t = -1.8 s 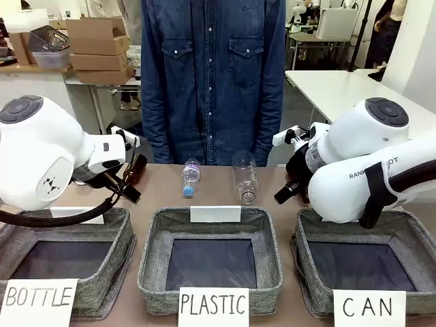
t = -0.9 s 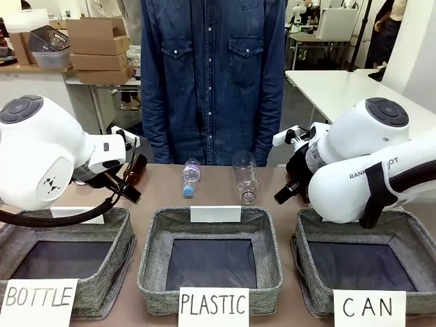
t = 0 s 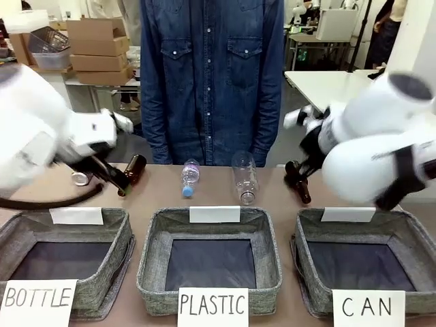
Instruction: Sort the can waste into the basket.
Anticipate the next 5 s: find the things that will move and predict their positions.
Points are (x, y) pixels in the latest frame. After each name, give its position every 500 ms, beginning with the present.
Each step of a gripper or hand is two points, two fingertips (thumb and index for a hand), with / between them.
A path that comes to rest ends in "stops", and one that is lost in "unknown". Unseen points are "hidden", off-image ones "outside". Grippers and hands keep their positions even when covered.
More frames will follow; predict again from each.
large clear plastic bottle: (246, 177) (246, 177) (246, 177) (246, 177) (246, 177) (246, 177) (248, 177) (220, 115) (197, 72) (193, 106) (196, 252)
hand on the right: outside outside outside outside (241, 154)/(248, 161) (239, 144)/(249, 154) (232, 169)/(254, 174) (225, 107)/(225, 120) (219, 62)/(203, 84) (213, 85)/(206, 117) (176, 235)/(195, 256)
robot's left gripper: (129, 192)/(106, 178) (85, 125)/(53, 106) (80, 131)/(62, 125) (7, 95)/(18, 124) (12, 96)/(19, 129) (6, 96)/(15, 128) (44, 94)/(29, 114) (85, 131)/(60, 138) (86, 130)/(61, 137) (97, 162)/(72, 164) (101, 168)/(76, 169)
robot's right gripper: (310, 171)/(286, 185) (368, 122)/(334, 138) (347, 145)/(323, 143) (387, 137)/(396, 99) (385, 144)/(391, 107) (389, 144)/(395, 107) stops

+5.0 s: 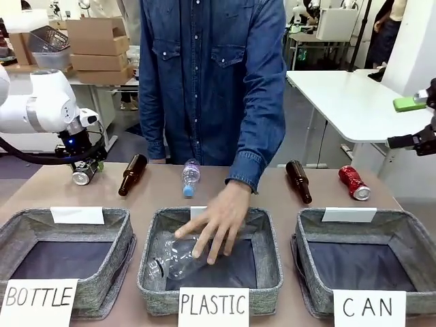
black and silver can: (87, 170) (85, 170) (84, 169) (74, 167) (34, 170) (12, 189) (80, 190) (232, 209) (380, 228) (384, 228) (378, 234)
large clear plastic bottle: (196, 252) (203, 261) (206, 259) stops
brown glass bottle: (298, 180) (298, 180) (298, 180) (298, 180) (298, 180) (298, 180) (299, 180) (299, 181) (213, 70) (203, 37) (206, 44)
hand on the right: (176, 235)/(195, 256) (181, 237)/(201, 260) outside outside outside outside (274, 161)/(285, 167) (287, 179)/(307, 182) outside (218, 42)/(199, 45) (219, 48)/(193, 56)
robot's left gripper: (101, 168)/(76, 169) (92, 172)/(85, 172) (94, 172)/(82, 172) (95, 165)/(83, 166) (45, 174)/(42, 173) (31, 189)/(31, 186) (102, 172)/(108, 167) (228, 224)/(236, 206) (415, 247)/(408, 223) (426, 245)/(418, 222) (410, 250)/(401, 224)
robot's right gripper: (388, 144)/(395, 106) (388, 144)/(395, 106) (389, 144)/(395, 106) (388, 144)/(395, 106) (388, 143)/(394, 106) (388, 143)/(394, 106) (417, 117)/(426, 76) outside outside stops

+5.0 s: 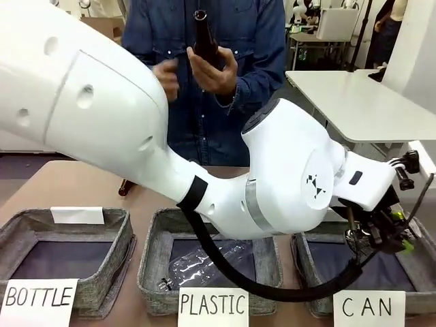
black and silver can: (378, 234) (352, 259) (344, 260) (335, 261) stops
brown glass bottle: (206, 44) (210, 41) (145, 136) (79, 230) (65, 255) stops
hand on the left: (176, 62)/(176, 77) (202, 41)/(216, 50) (148, 132)/(142, 145) (94, 222)/(67, 241) (83, 245)/(40, 266) outside outside outside outside (147, 166)/(126, 170) (147, 170)/(127, 174)
hand on the right: (219, 48)/(193, 56) (230, 51)/(206, 79) outside outside outside outside outside outside outside outside outside
robot's left gripper: (410, 250)/(401, 224) (417, 250)/(404, 216) (415, 251)/(398, 210) (414, 252)/(398, 212) (414, 252)/(398, 212) (413, 254)/(397, 214) (315, 189)/(299, 167) (180, 142)/(172, 148) (80, 127)/(92, 155) (69, 133)/(84, 160) (69, 131)/(84, 159)
robot's right gripper: outside outside outside outside outside outside (425, 129)/outside (349, 148)/(352, 113) (337, 140)/(341, 106) (337, 138)/(340, 102) (336, 138)/(339, 102)

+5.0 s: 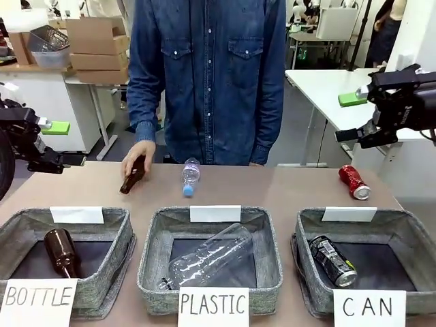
brown glass bottle: (135, 172) (191, 93) (200, 48) (155, 141) (84, 234) (91, 253) stops
hand on the left: (147, 170)/(127, 174) (186, 80)/(188, 98) (187, 47)/(200, 50) (160, 130)/(149, 150) (103, 221)/(76, 238) (105, 242)/(102, 260) (152, 153)/(149, 165) outside outside outside outside
robot's right gripper: (336, 138)/(339, 102) (395, 145)/(372, 130) outside/(400, 133) (431, 141)/(394, 140) (377, 156)/(350, 155) (366, 178)/(341, 176) (360, 185)/(345, 184) (357, 185)/(344, 184) (356, 185)/(345, 185) (364, 184)/(340, 183) (353, 191)/(348, 190)

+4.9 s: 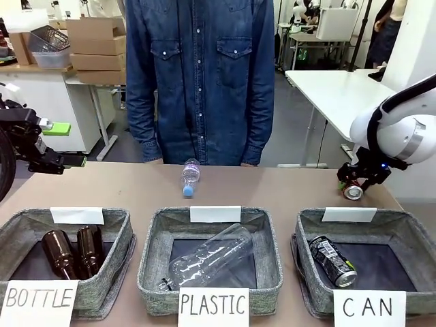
crushed red can: (350, 183) (353, 180) (355, 178) (371, 151) (412, 152) (412, 170) (411, 188) (404, 218) (393, 255) (386, 278) (386, 278)
small plastic bottle with blue cap: (191, 176) (192, 176) (193, 175) (202, 81) (206, 59) (194, 139) (183, 220) (180, 252) (183, 251) stops
hand on the left: outside outside (204, 168)/(189, 176) (188, 67)/(202, 96) (189, 53)/(206, 67) (190, 129)/(190, 146) (190, 205)/(173, 225) outside outside outside outside
robot's right gripper: (359, 191)/(344, 189) (358, 189)/(345, 188) (356, 189)/(347, 188) (362, 167)/(362, 167) (397, 169)/(397, 169) (415, 223)/(415, 223) (413, 213)/(414, 221) (415, 205)/(418, 220) (415, 198)/(421, 222) (402, 188)/(404, 203) (362, 136)/(366, 111)

